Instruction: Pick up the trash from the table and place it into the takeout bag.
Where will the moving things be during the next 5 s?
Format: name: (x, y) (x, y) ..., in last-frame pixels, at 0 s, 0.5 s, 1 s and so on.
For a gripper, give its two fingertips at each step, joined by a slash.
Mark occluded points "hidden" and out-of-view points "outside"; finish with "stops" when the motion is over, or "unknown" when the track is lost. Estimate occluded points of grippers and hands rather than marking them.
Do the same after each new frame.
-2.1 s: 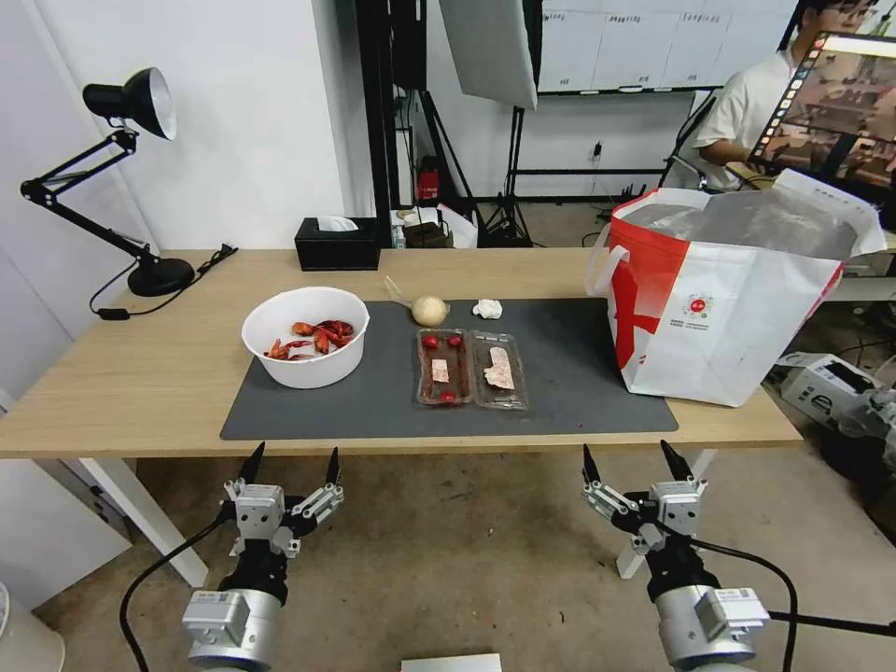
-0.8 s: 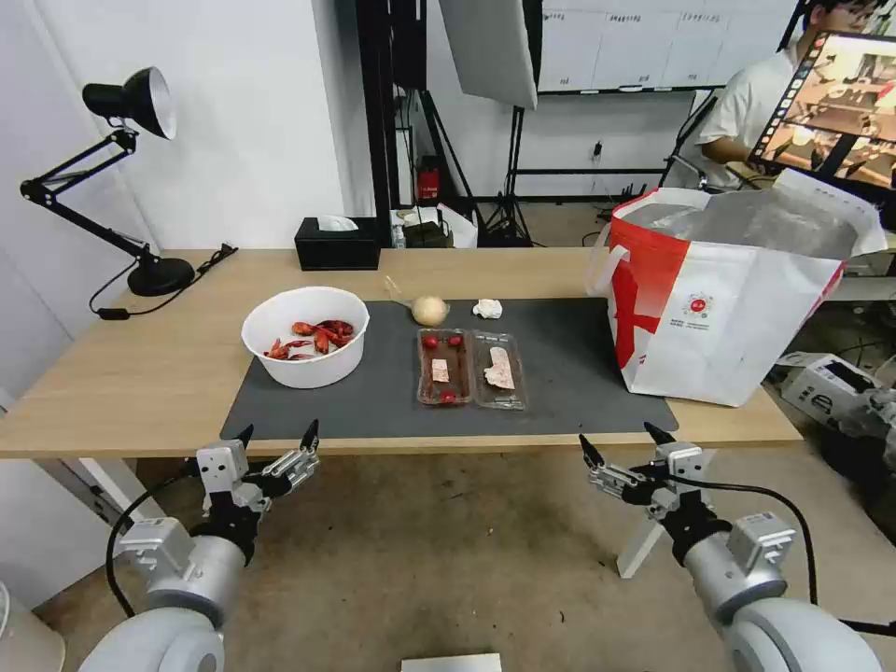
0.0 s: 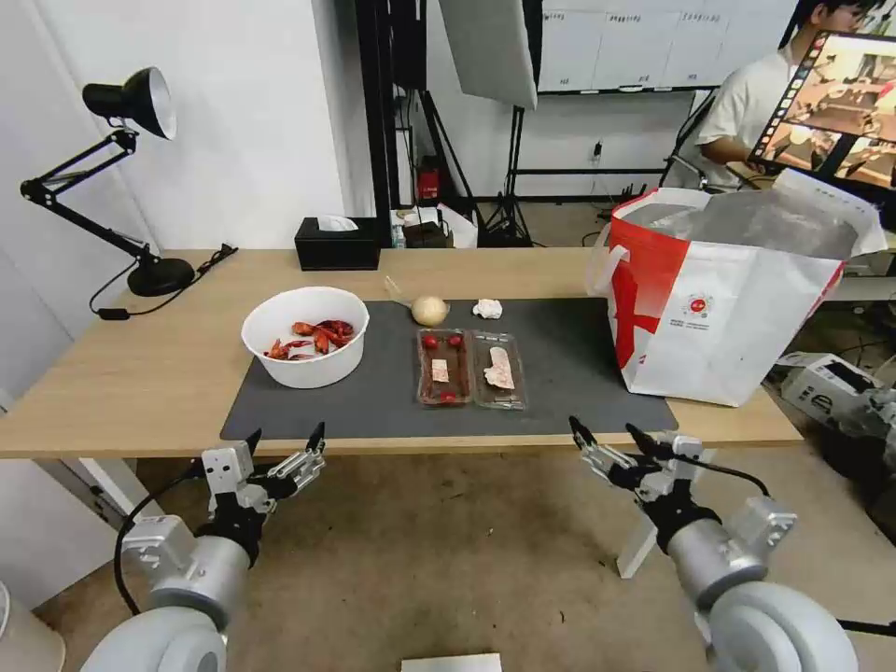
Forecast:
clear plastic clamshell box: (472, 370) (472, 370) (472, 370) (472, 369) (472, 368) (472, 368) (472, 365) (466, 361) (456, 359) (444, 363) (445, 364)
robot's left gripper: (257, 434)/(322, 425) (247, 429)/(313, 419) (250, 437)/(314, 425) (250, 442)/(314, 430) (245, 443)/(309, 431) (243, 443)/(308, 431) (240, 442)/(305, 431) (237, 442)/(303, 431) (227, 440)/(295, 429) (221, 439)/(289, 428) (218, 435)/(287, 425)
robot's right gripper: (626, 427)/(572, 418) (560, 405)/(540, 362) (532, 425)/(511, 378) (521, 417)/(499, 372) (509, 415)/(487, 370) (508, 411)/(487, 366) (511, 401)/(490, 356) (520, 368)/(499, 326) (477, 359)/(450, 321) (441, 375)/(410, 340) (449, 275)/(400, 278)

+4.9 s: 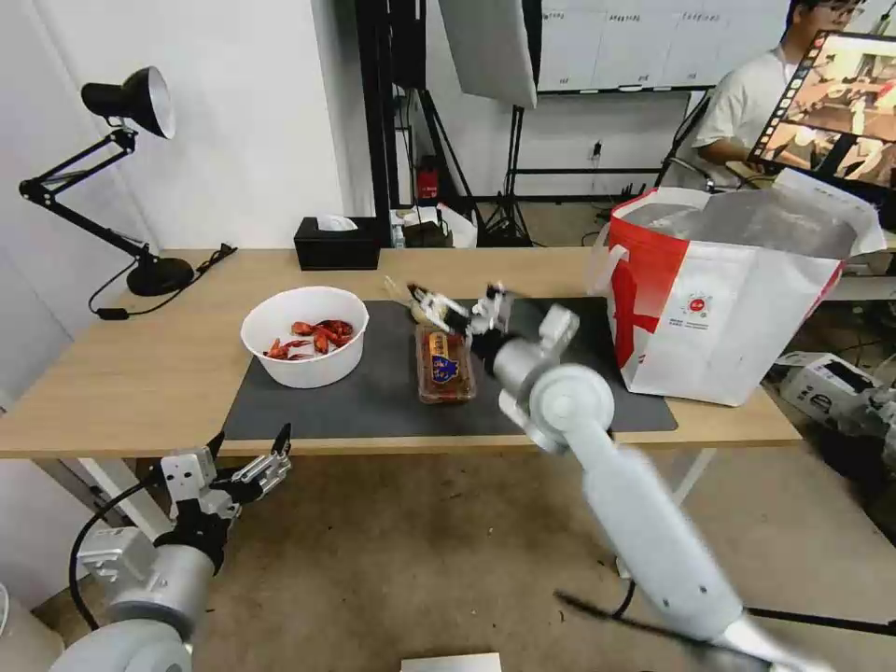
robot's left gripper: (219, 436)/(288, 425) (219, 434)/(287, 424) (221, 432)/(289, 422) (220, 432)/(287, 422) (223, 428)/(290, 418) (222, 418)/(287, 409) (287, 399)/(335, 390) (339, 402)/(369, 379) (353, 398)/(384, 375) (378, 387)/(413, 365) (394, 386)/(433, 366)
robot's right gripper: (449, 294)/(406, 280) (441, 295)/(412, 316) (435, 318)/(428, 324) (434, 327)/(433, 327) (436, 329)/(436, 330) (442, 333)/(442, 333) (446, 335)/(446, 335) (425, 332)/(425, 333) (429, 329)/(429, 329) stops

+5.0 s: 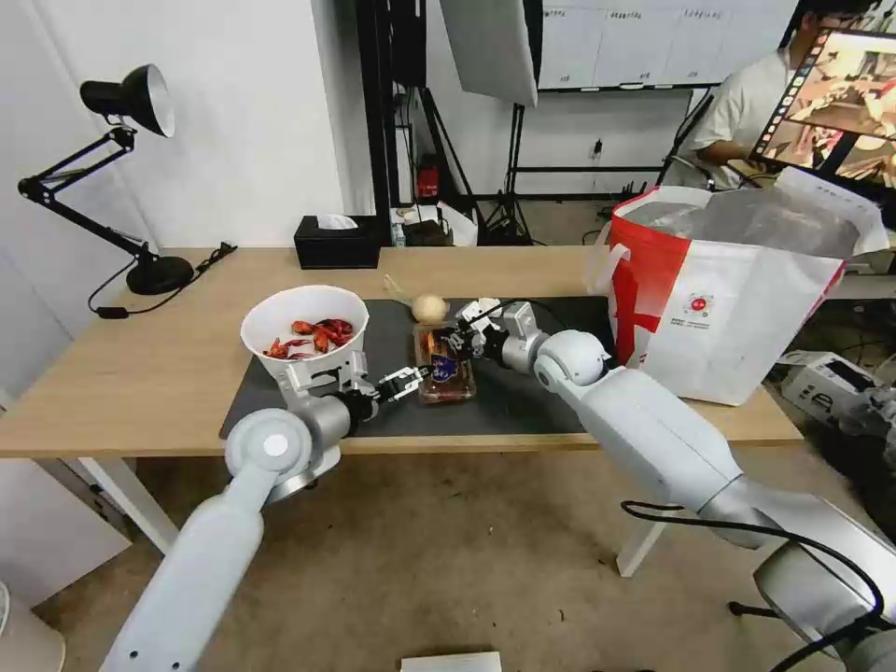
clear plastic clamshell box: (445, 364) (445, 364) (445, 364) (445, 364) (445, 364) (442, 361) (440, 339) (442, 277) (494, 199) (602, 140) (689, 141)
robot's left gripper: (394, 386)/(433, 366) (398, 387)/(437, 364) (411, 384)/(449, 358) (413, 387)/(446, 364) (423, 383)/(435, 374) (428, 376)/(428, 376) (423, 361)/(423, 361) (417, 295)/(417, 295) (466, 208)/(466, 208) (564, 164)/(565, 164) (669, 174)/(669, 174)
robot's right gripper: (436, 332)/(436, 332) (438, 335)/(438, 335) (439, 334)/(439, 334) (440, 333)/(440, 333) (439, 332)/(439, 332) (443, 325)/(443, 325) (483, 280)/(480, 281) (574, 331)/(541, 343) (629, 415)/(571, 438) (627, 441)/(568, 463) (620, 450)/(562, 473)

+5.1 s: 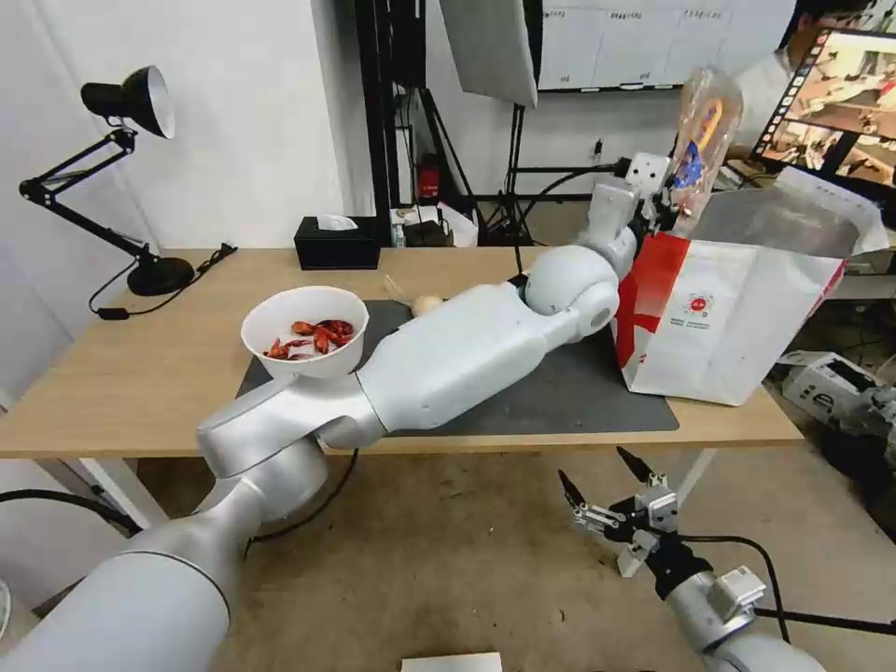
clear plastic clamshell box: (704, 150) (697, 172) (715, 189) (706, 197) (698, 206) (696, 214) (700, 218) hidden hidden hidden hidden
red and white takeout bag: (731, 287) (727, 284) (727, 283) (717, 277) (711, 276) (708, 278) (708, 280) (713, 282) stops
robot's left gripper: (667, 181)/(668, 181) (666, 204)/(666, 204) (677, 220)/(677, 220) (660, 226)/(660, 226) (662, 231)/(662, 231) (654, 238)/(654, 239) (656, 241)/(667, 249) (629, 208)/(672, 237) (550, 216)/(609, 245) (417, 286)/(471, 313) (316, 371)/(374, 390)
robot's right gripper: (621, 451)/(562, 473) (622, 453)/(563, 476) (625, 454)/(566, 476) (623, 453)/(565, 476) (622, 456)/(565, 478) (620, 458)/(563, 479) (621, 459)/(564, 480) (620, 458)/(562, 480) (633, 450)/(572, 469) (644, 442)/(580, 459) (655, 447)/(590, 459)

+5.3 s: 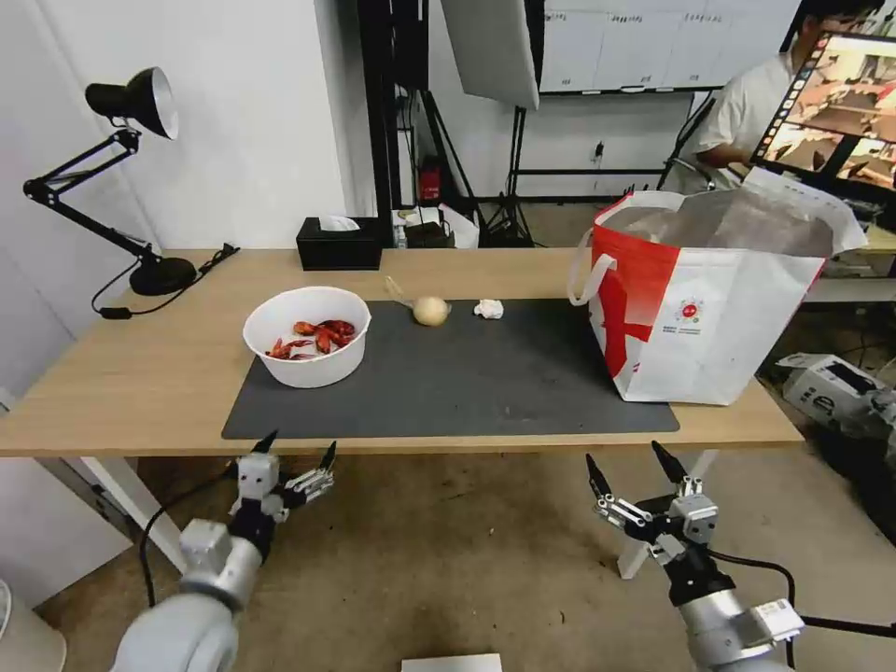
robot's left gripper: (273, 434)/(335, 443) (261, 434)/(324, 439) (262, 435)/(326, 439) (264, 436)/(328, 441) (266, 433)/(330, 438) (268, 434)/(331, 440) (268, 435)/(332, 440) (273, 428)/(338, 434) (265, 434)/(328, 438) stops
robot's right gripper: (654, 445)/(589, 457) (653, 446)/(589, 458) (652, 449)/(588, 461) (651, 449)/(587, 462) (650, 448)/(587, 462) (650, 448)/(586, 462) (642, 410)/(580, 427) (583, 346)/(529, 363) (518, 290)/(467, 300) (516, 285)/(469, 291) (523, 296)/(478, 302)

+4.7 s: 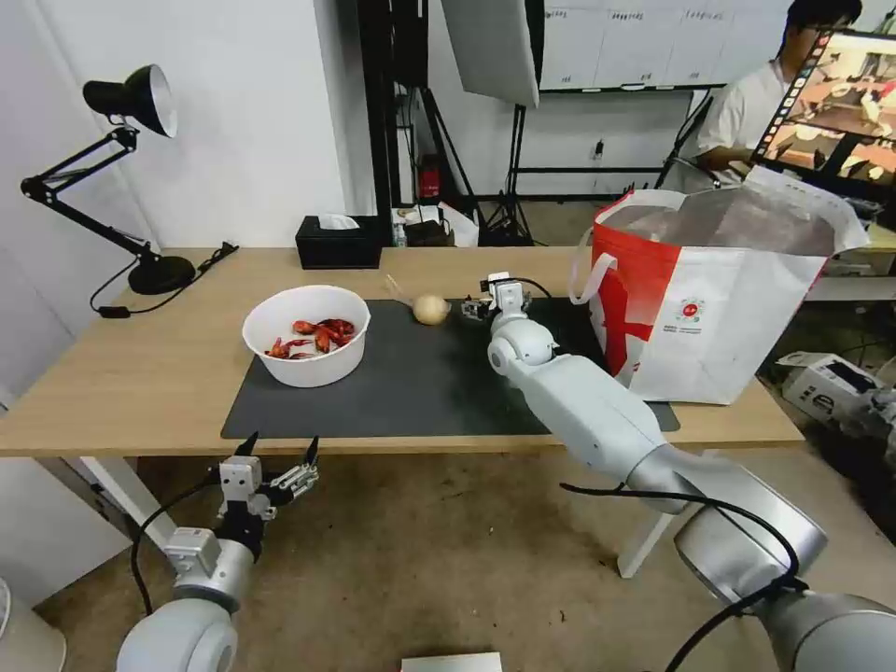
crumpled white tissue: (487, 308) (487, 308) (504, 284) (525, 255) (546, 226) (618, 197) (703, 169) hidden hidden hidden hidden
robot's left gripper: (256, 436)/(318, 439) (261, 435)/(323, 438) (260, 438)/(321, 440) (262, 438)/(323, 441) (263, 437)/(325, 439) (269, 435)/(331, 438) (277, 435)/(338, 437) (274, 435)/(335, 438) (272, 431)/(334, 435) (278, 435)/(340, 439) (272, 448)/(335, 452)
robot's right gripper: (517, 290)/(471, 297) (521, 299)/(477, 305) (509, 304)/(481, 307) (498, 297)/(495, 298) (535, 231)/(535, 231) (659, 158)/(659, 158) (707, 181)/(690, 181) (719, 192)/(663, 194) (663, 191)/(598, 191) (613, 305)/(553, 320) (623, 411)/(563, 424)

